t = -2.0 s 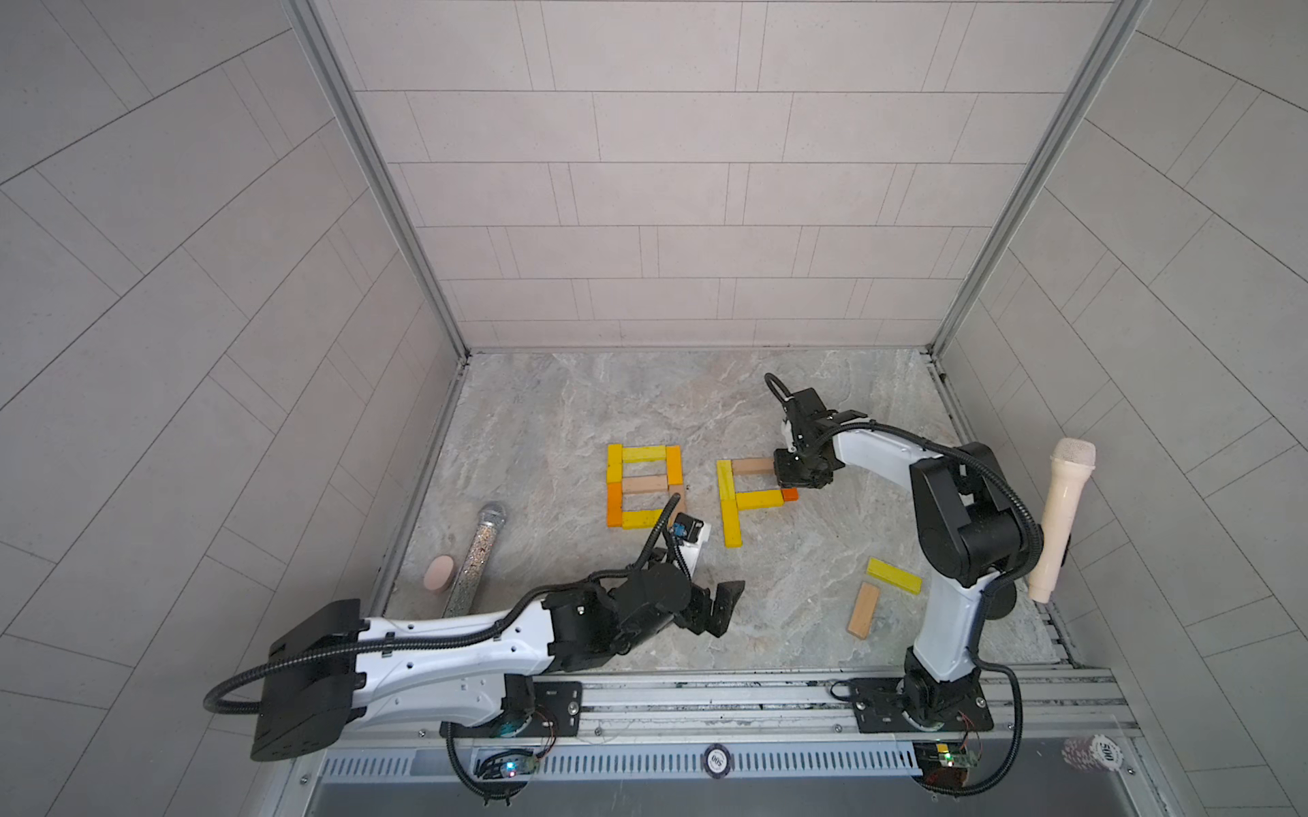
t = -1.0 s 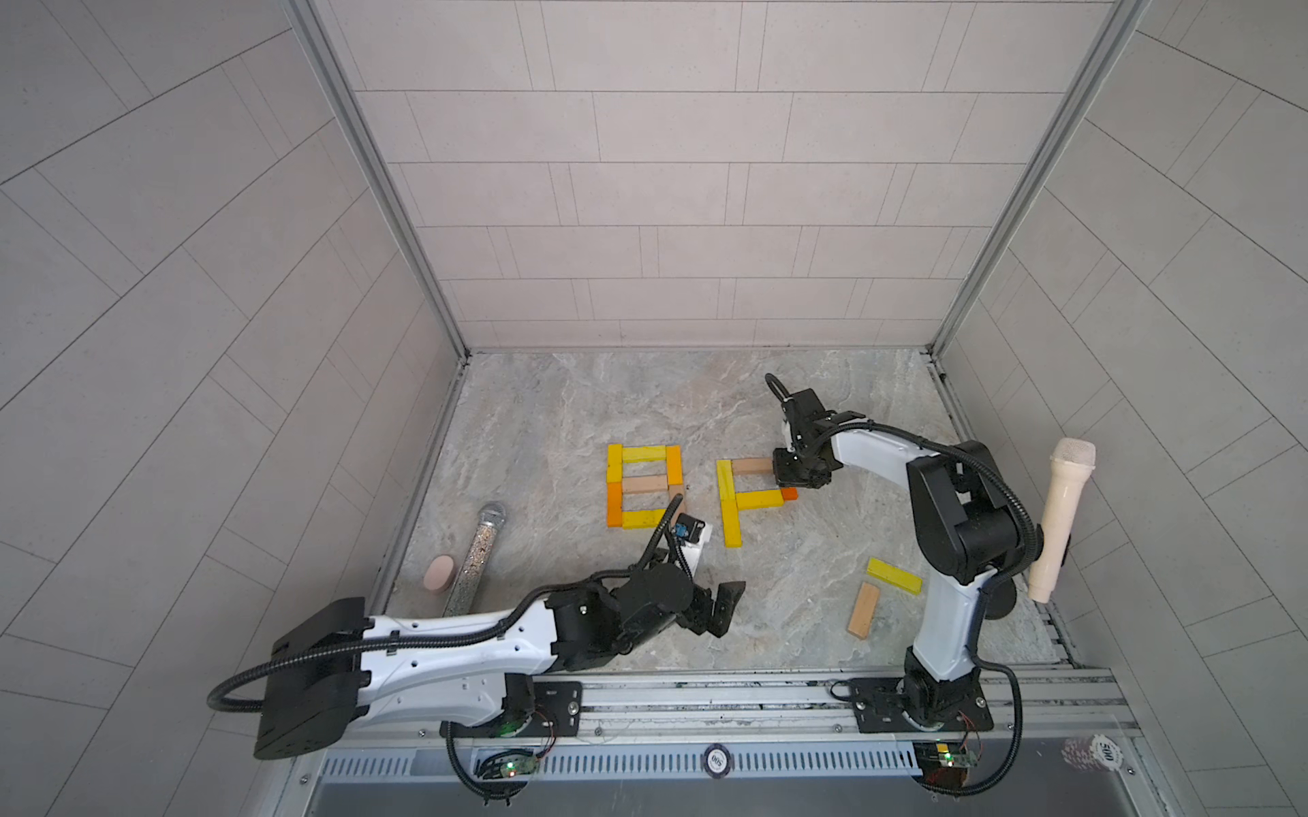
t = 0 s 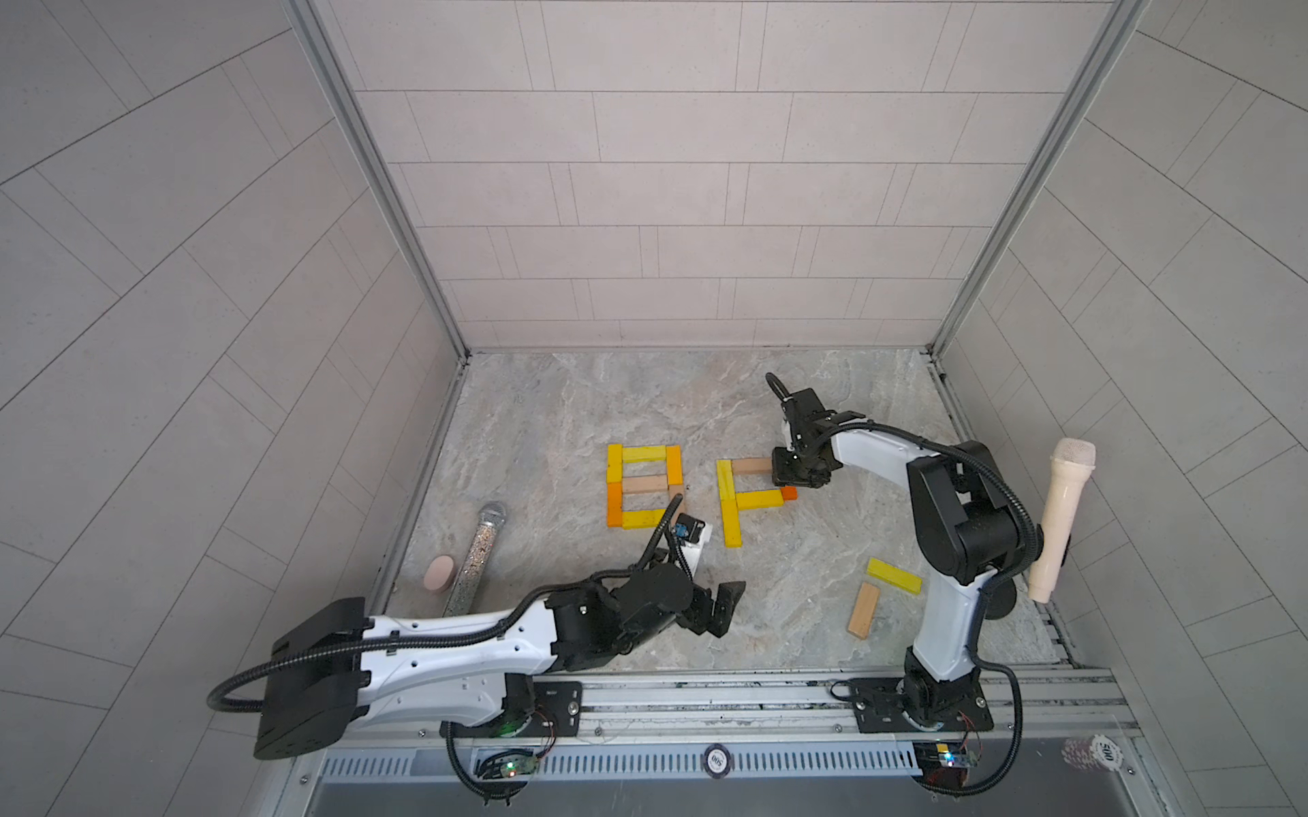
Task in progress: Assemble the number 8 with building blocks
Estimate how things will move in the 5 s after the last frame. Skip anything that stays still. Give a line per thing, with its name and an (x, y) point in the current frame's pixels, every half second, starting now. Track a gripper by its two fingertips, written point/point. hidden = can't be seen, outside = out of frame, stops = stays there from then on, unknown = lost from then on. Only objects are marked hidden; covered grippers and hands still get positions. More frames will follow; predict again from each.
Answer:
natural wood block: (864, 609) (864, 609) (864, 609) (864, 609) (864, 609) (864, 609) (864, 609) (864, 609) (864, 609) (855, 605) (831, 577)
right gripper: (775, 478)/(797, 476) (789, 483)/(811, 481) (813, 514)/(836, 514) (839, 567)/(865, 572) (847, 597)/(877, 603) (847, 603)/(879, 610) (841, 598)/(877, 611) (848, 596)/(877, 608) (848, 596)/(875, 607) (841, 593)/(867, 605) (817, 568)/(842, 572)

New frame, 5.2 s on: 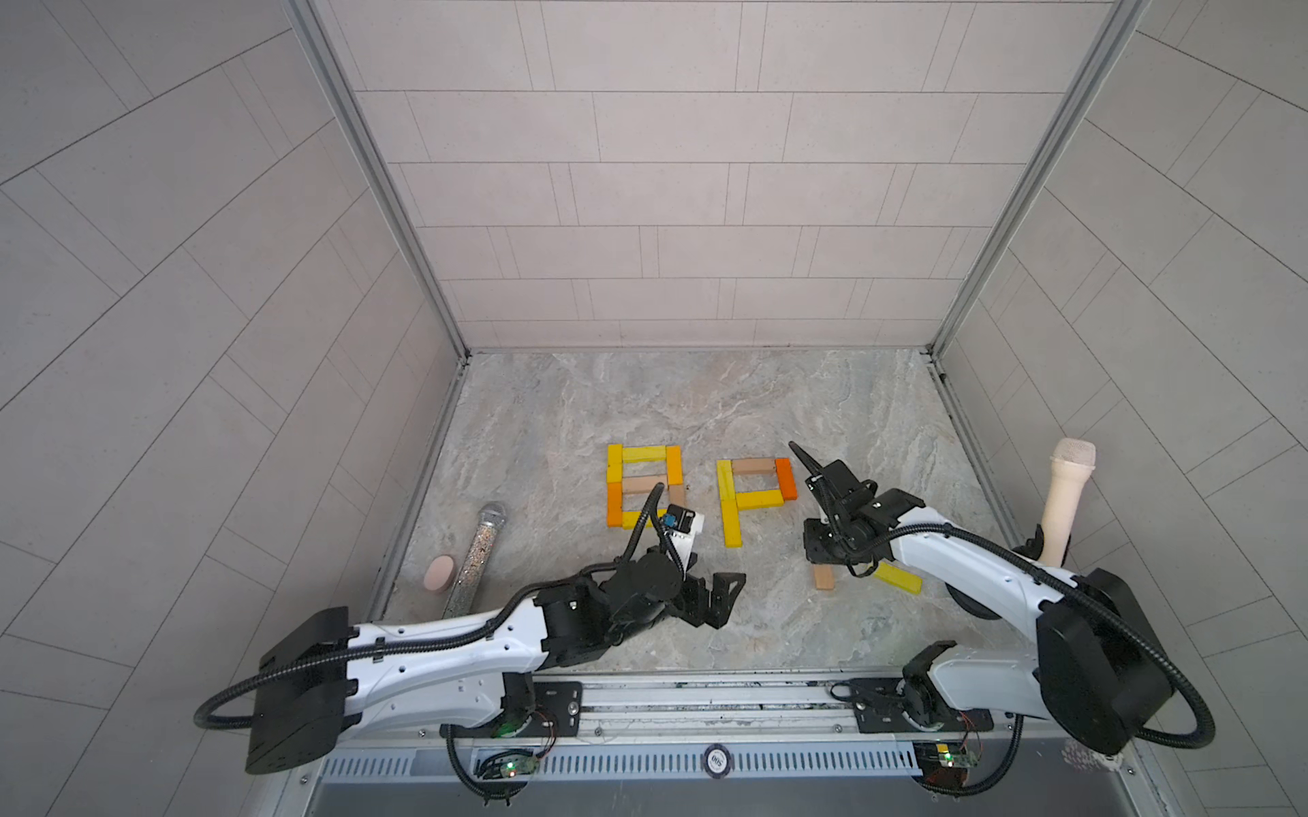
natural wood block: (822, 566) (805, 550) (801, 547) (801, 546) (798, 538) (795, 529) stops
right gripper: (807, 558)/(832, 558) (790, 542)/(815, 541) (788, 551)/(813, 549) (795, 568)/(815, 566) (794, 568)/(812, 566) (791, 559)/(809, 557) (791, 553)/(809, 551) (788, 547)/(808, 546) (785, 541)/(805, 541) (785, 541)/(805, 541) (793, 533)/(811, 533)

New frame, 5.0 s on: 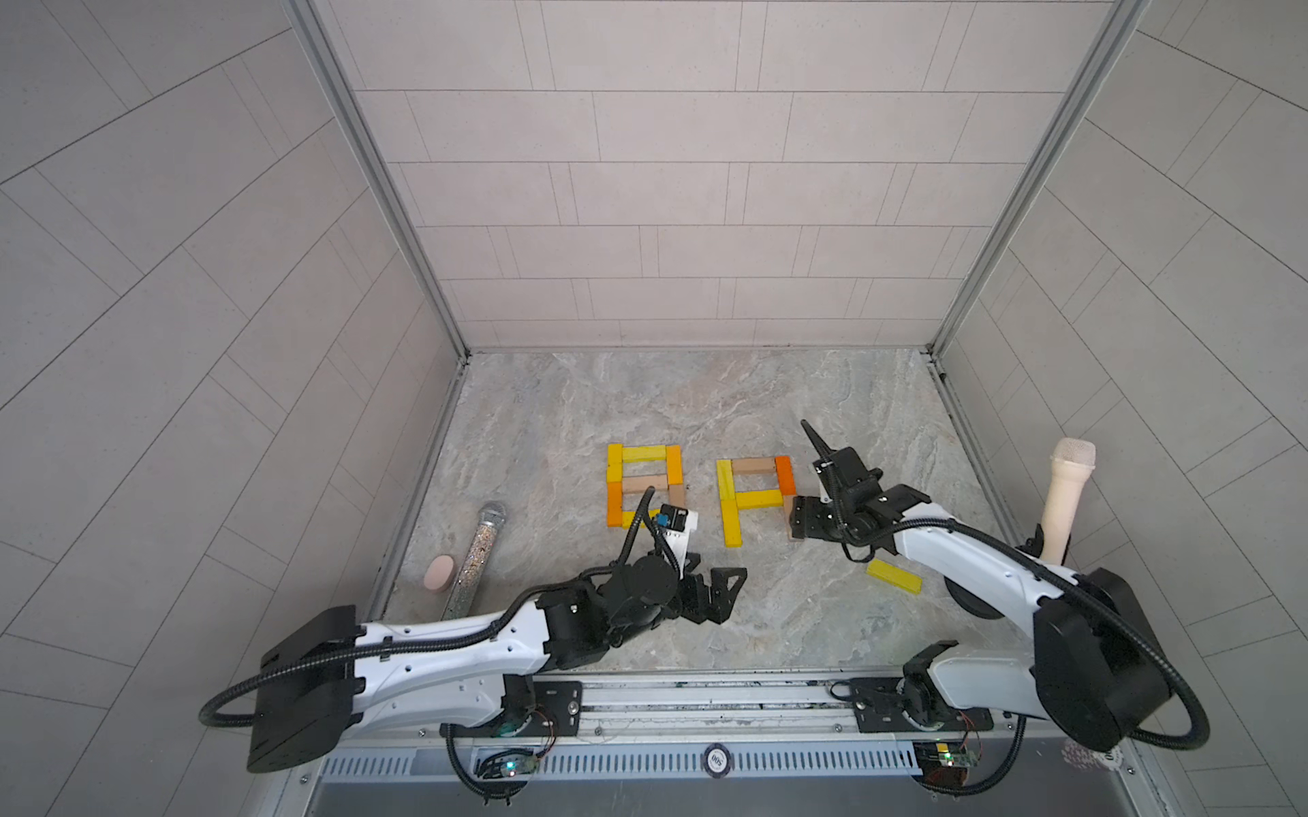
yellow block: (893, 576) (893, 576) (893, 576) (893, 576) (893, 576) (893, 577) (892, 579) (884, 585) (863, 588) (824, 586) (784, 584)
right gripper: (793, 533)/(811, 533) (851, 542)/(869, 548) (851, 554)/(869, 560) (839, 562)/(859, 569) (855, 557)/(878, 576) (857, 553)/(882, 577) (852, 553)/(880, 576) (853, 561)/(882, 576) (849, 576)/(874, 578) (812, 578)/(836, 580) (771, 582)/(797, 583)

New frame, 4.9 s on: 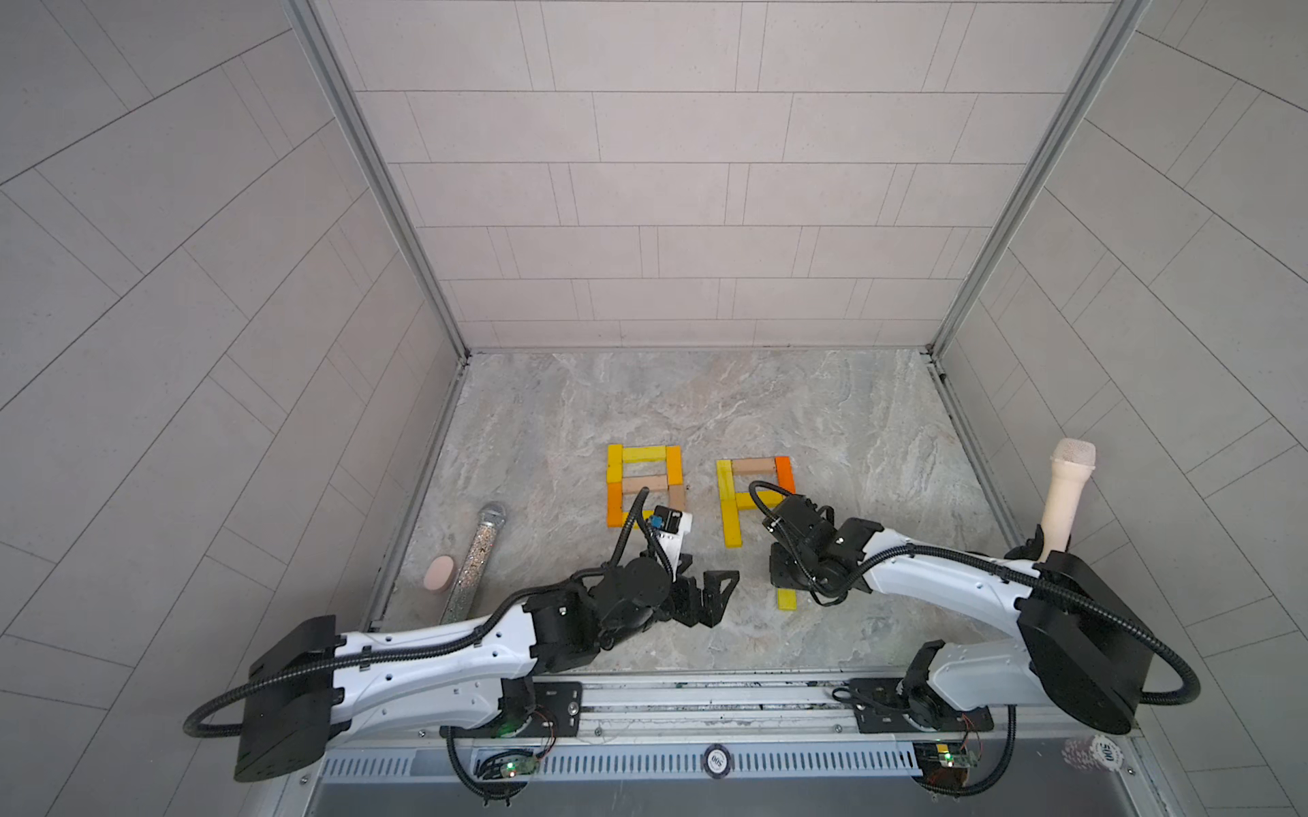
yellow block: (785, 584) (783, 584) (774, 580) (771, 578) hidden hidden hidden hidden hidden (759, 563) (760, 547)
left gripper: (738, 572)/(693, 556) (734, 576)/(689, 556) (744, 593)/(711, 567) (765, 602)/(742, 573) (785, 603)/(766, 572) (779, 594)/(760, 570) (781, 592)/(762, 572) (779, 590)/(764, 572) (777, 586)/(762, 570) (767, 572)/(757, 553) (765, 556)/(758, 537)
right gripper: (773, 580)/(797, 580) (764, 592)/(795, 594) (777, 589)/(779, 565) (844, 602)/(814, 552) (905, 635)/(860, 580) (914, 647)/(869, 592) (901, 641)/(858, 586) (903, 636)/(862, 581) (905, 631)/(867, 576) (911, 629)/(875, 570) (915, 629)/(882, 570)

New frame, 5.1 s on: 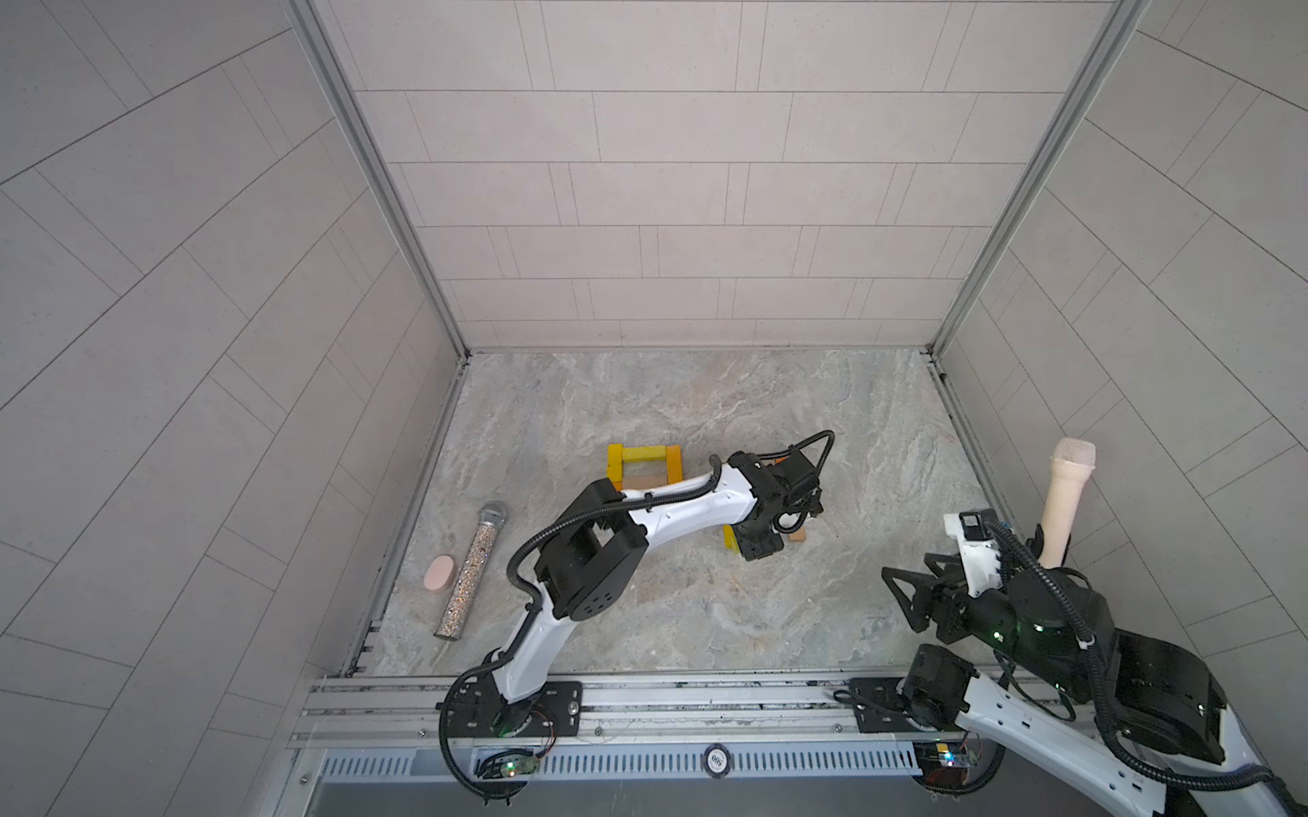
left gripper: (764, 554)/(758, 535) (769, 549)/(765, 530) (771, 549)/(766, 529) (771, 549)/(766, 529) (771, 549)/(766, 529) (770, 549)/(765, 528) (768, 547)/(764, 527) (745, 531)/(734, 513) (712, 508)/(694, 493) (662, 490)/(622, 482) (574, 484)/(489, 490)
right gripper: (916, 629)/(883, 570) (922, 631)/(889, 570) (927, 631)/(894, 571) (929, 631)/(897, 572) (930, 631)/(897, 572) (930, 631)/(897, 572) (930, 631)/(897, 572) (883, 607)/(853, 553) (819, 575)/(792, 526) (790, 536)/(790, 502) (831, 482)/(904, 481)

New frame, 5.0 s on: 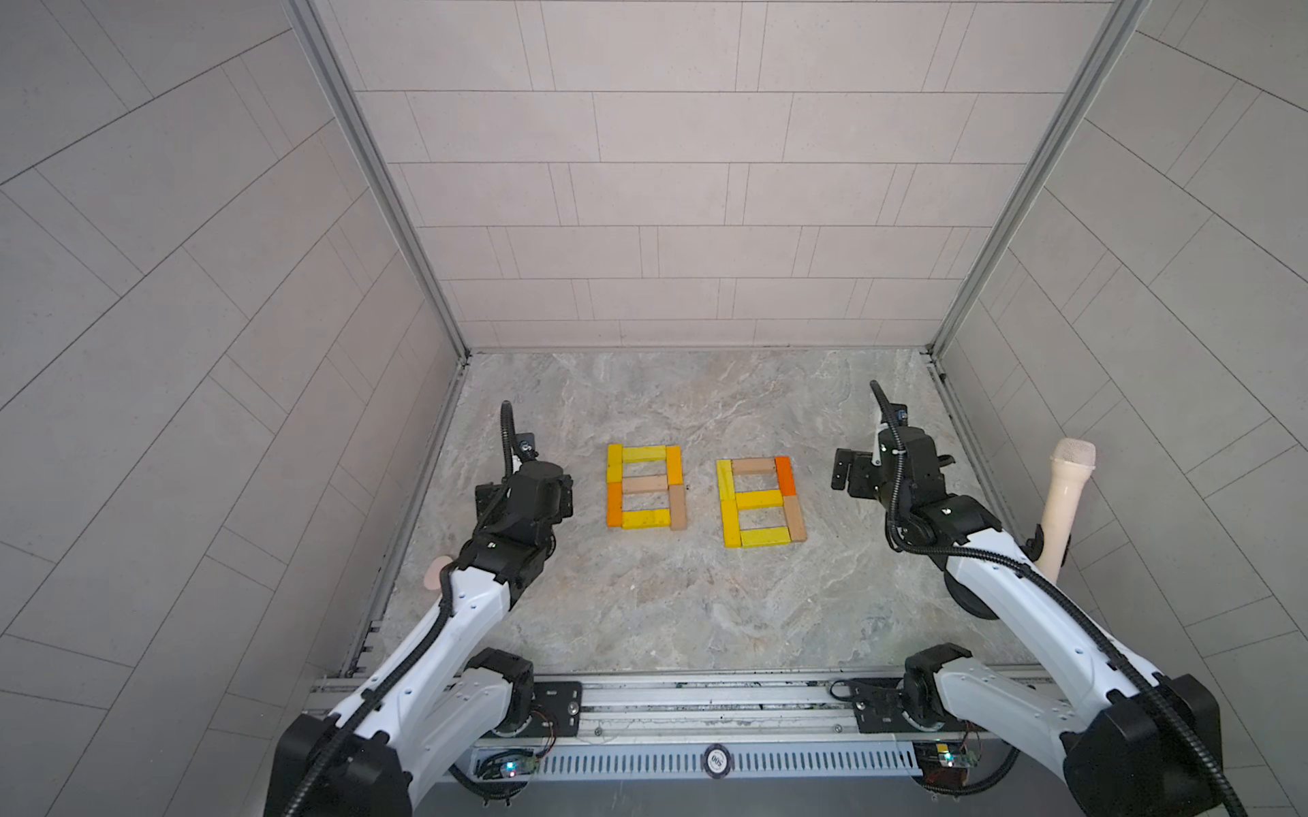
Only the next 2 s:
right gripper: (834, 478)/(912, 480) (864, 486)/(956, 490) (858, 478)/(948, 492) (842, 472)/(934, 488) (840, 472)/(932, 486)

